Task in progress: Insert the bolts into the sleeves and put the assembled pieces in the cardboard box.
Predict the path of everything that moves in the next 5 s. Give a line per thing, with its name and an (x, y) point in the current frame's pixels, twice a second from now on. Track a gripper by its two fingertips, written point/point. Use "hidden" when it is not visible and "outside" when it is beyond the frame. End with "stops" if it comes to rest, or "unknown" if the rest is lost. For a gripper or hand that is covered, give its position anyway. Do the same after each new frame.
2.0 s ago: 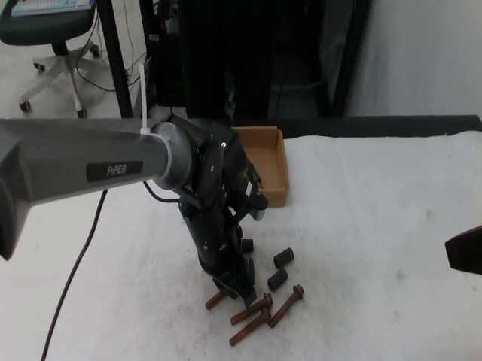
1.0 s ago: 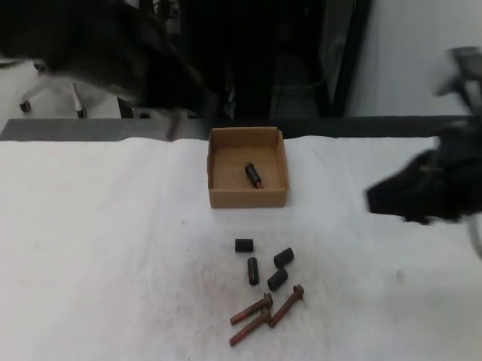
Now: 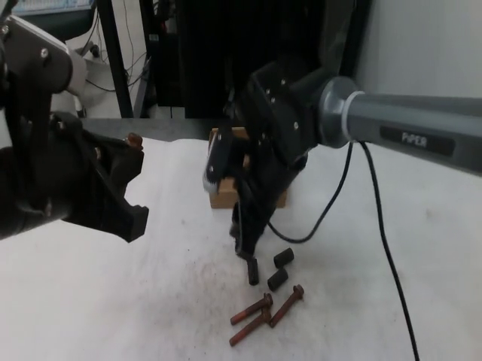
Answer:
rusty bolt: (124, 173) (124, 178) (122, 193) (123, 188) (124, 173) (127, 150) hidden hidden hidden (188, 5) (189, 5)
black sleeve: (244, 245) (242, 247) (245, 244) (245, 240) (242, 230) (238, 214) (243, 112) (242, 48) (232, 44) (222, 39) (217, 69)
left gripper: (123, 153)/(139, 159) (123, 158)/(138, 165) (121, 174)/(137, 182) (122, 169)/(138, 176) (124, 152)/(139, 159) (127, 129)/(142, 135) outside outside outside outside outside
right gripper: (240, 244)/(235, 228) (240, 256)/(238, 238) (248, 254)/(247, 235) (247, 249)/(246, 234) (244, 238)/(243, 224) (240, 222)/(239, 208) (244, 125)/(246, 109) (241, 65)/(246, 47) (229, 62)/(237, 42) (217, 59)/(228, 38) (213, 90)/(224, 67)

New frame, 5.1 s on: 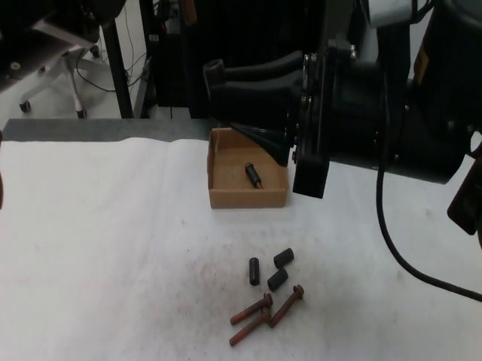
rusty bolt: (189, 5) (190, 8) (190, 8) (193, 7) (200, 6) (200, 8) (199, 8) (201, 10) (204, 16) (210, 37) (224, 65)
black sleeve: (216, 77) (215, 37) (209, 57) (200, 59) (200, 61) (202, 58) (209, 44) (210, 43) (209, 43) (209, 32) (218, 36)
right gripper: (212, 98)/(223, 74) (211, 57)/(221, 35) (204, 77)/(215, 55) (196, 80)/(207, 57) (196, 82)/(207, 59) (198, 79)/(209, 56) (205, 64)/(216, 43) (206, 63)/(217, 41) (204, 63)/(216, 41) (204, 53)/(216, 30) (213, 52)/(225, 33)

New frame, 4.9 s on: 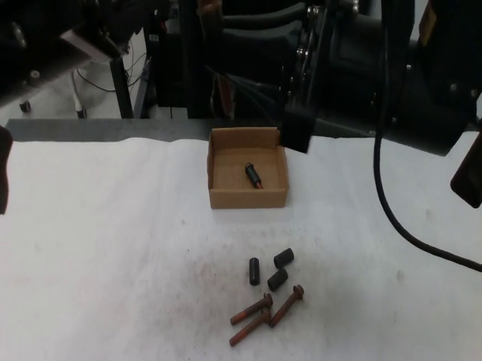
rusty bolt: (218, 59) (245, 91) (237, 144) (237, 159) (239, 165) (241, 172) hidden hidden hidden hidden hidden
black sleeve: (212, 26) (240, 77) (234, 135) (234, 152) (236, 160) (238, 167) hidden hidden hidden hidden hidden
left gripper: (188, 0)/(199, 0) (170, 0)/(185, 4) (179, 25)/(190, 42) (193, 94)/(206, 113) (209, 175)/(225, 193) (225, 255)/(243, 272) (235, 284)/(253, 300) (243, 300)/(260, 314) (247, 300)/(263, 314) (248, 301)/(263, 315) (250, 304)/(263, 316)
right gripper: (208, 44)/(220, 23) (234, 84)/(245, 74) (230, 141)/(241, 134) (254, 120)/(265, 113) (284, 80)/(295, 70) (314, 40)/(325, 27) (367, 129)/(373, 113) (427, 252)/(424, 230) (433, 280)/(430, 257) (430, 279)/(426, 256) (429, 274)/(425, 251)

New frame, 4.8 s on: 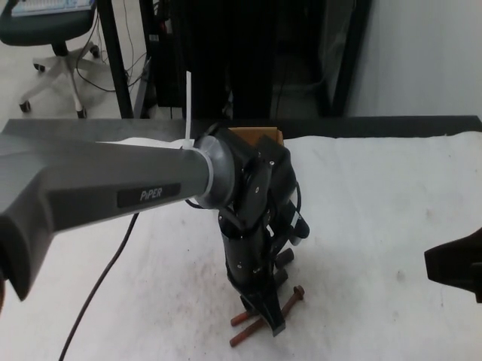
rusty bolt: (252, 311) (255, 310) (258, 310) (259, 309) (258, 308) (212, 172) (150, 158) (125, 154) (125, 156) (124, 165) (124, 165)
left gripper: (249, 305)/(262, 317) (252, 304)/(265, 314) (256, 303)/(268, 312) (258, 301)/(268, 310) (257, 298)/(267, 307) (214, 153)/(225, 161) (149, 135)/(163, 142) (123, 129)/(138, 135) (123, 132)/(138, 138) (122, 140)/(138, 146) (122, 140)/(138, 146)
right gripper: (429, 277)/(426, 253) (427, 270)/(424, 246) (426, 263)/(422, 239) (425, 259)/(422, 236) (425, 259)/(422, 236) (402, 232)/(398, 210) (299, 229)/(311, 220) (255, 246)/(274, 242) (250, 274)/(272, 272) (246, 275)/(265, 271) (250, 279)/(265, 275)

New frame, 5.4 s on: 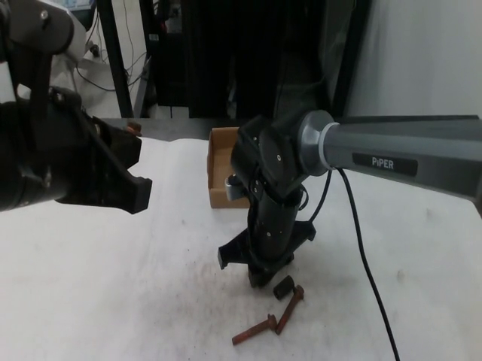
rusty bolt: (124, 165) (124, 165) (124, 148) hidden hidden (193, 3) (195, 8) (198, 16) (200, 27) (204, 34) (207, 42)
black sleeve: (257, 274) (258, 275) (233, 179) (218, 59) (214, 74) (203, 74) (204, 77) (204, 78) (204, 84) (203, 81) (205, 77)
left gripper: (122, 140)/(138, 146) (122, 140)/(138, 146) (122, 123)/(138, 129) outside outside outside outside (193, 0)/(199, 0) (195, 0)/(200, 0) (202, 0)/(207, 5) (206, 5)/(212, 15)
right gripper: (253, 281)/(265, 279) (254, 282)/(265, 279) (228, 191)/(240, 183) (213, 78)/(225, 60) (206, 99)/(221, 74) (194, 102)/(211, 74) (193, 103)/(212, 76) (192, 104)/(212, 77) (192, 109)/(211, 82) (193, 106)/(211, 80) (196, 102)/(213, 76)

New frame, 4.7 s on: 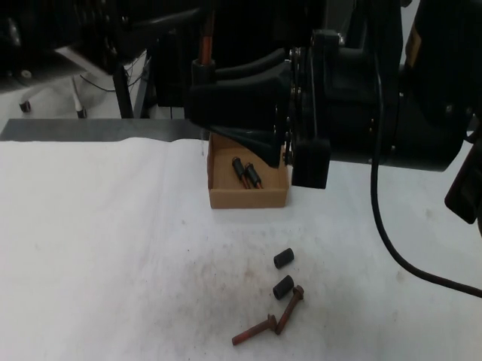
rusty bolt: (207, 36) (208, 46) (220, 58) (251, 72) (257, 97) (232, 139) (229, 167) (225, 172) (220, 178) hidden hidden
black sleeve: (203, 77) (207, 77) (220, 74) (250, 68) (255, 83) (231, 128) (228, 159) (223, 166) (219, 173) hidden hidden
left gripper: (206, 0)/(212, 9) (206, 8)/(212, 18) (206, 14)/(212, 24) outside outside (142, 59)/(149, 77) (149, 88)/(157, 106) (169, 150)/(181, 167) (189, 212)/(204, 228) (219, 257)/(235, 273) (255, 292)/(270, 308)
right gripper: (194, 102)/(211, 76) (197, 101)/(214, 75) (211, 96)/(227, 73) (242, 82)/(255, 66) (249, 92)/(261, 82) (226, 134)/(238, 129) (228, 154)/(241, 149) (248, 101)/(262, 94) (267, 48)/(283, 39) (323, 119)/(333, 106) (404, 273)/(403, 254)

